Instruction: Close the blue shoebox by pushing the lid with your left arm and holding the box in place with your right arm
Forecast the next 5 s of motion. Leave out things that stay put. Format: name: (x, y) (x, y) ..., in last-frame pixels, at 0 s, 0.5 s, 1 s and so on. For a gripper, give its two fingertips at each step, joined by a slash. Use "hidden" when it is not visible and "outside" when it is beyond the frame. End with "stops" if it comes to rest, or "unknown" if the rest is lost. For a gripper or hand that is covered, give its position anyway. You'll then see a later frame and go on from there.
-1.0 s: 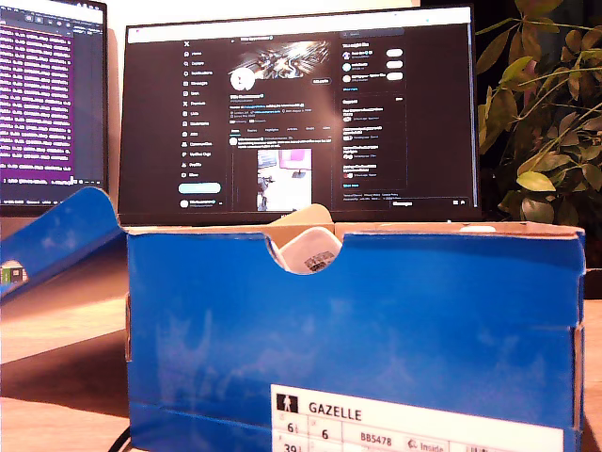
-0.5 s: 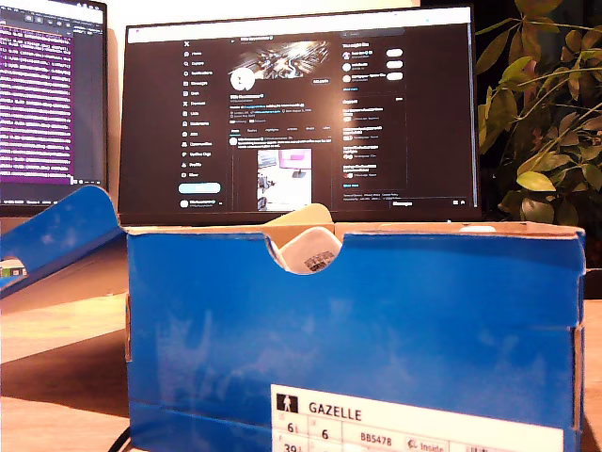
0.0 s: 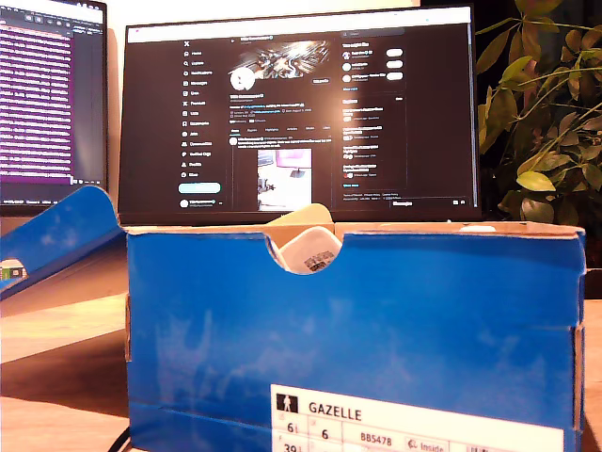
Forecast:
blue shoebox: (342, 331) (342, 331) (342, 331) (342, 331) (342, 331) (336, 325) (327, 308) (349, 300) (375, 298) (399, 320) (399, 320)
left gripper: outside outside outside outside outside (25, 231)/(14, 237) (32, 139)/(13, 165) (107, 84)/(89, 101) (214, 32)/(192, 38) (307, 14)/(299, 11) (241, 58)/(235, 55)
right gripper: outside outside outside outside outside (569, 282)/(579, 286) (553, 289)/(565, 294) outside outside (541, 137)/(553, 136) (511, 162)/(525, 164)

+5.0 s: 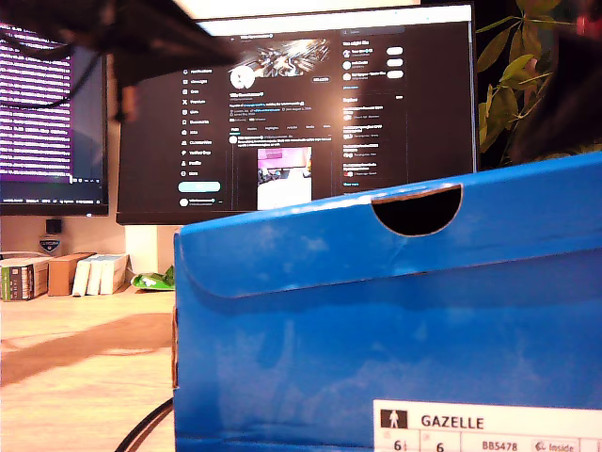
blue shoebox: (399, 320) (391, 335) stops
left gripper: (241, 58)/(235, 55) (209, 75)/(203, 69) outside outside outside outside outside outside outside outside outside
right gripper: (511, 162)/(525, 164) (499, 207)/(517, 213) outside outside outside outside outside outside outside outside outside

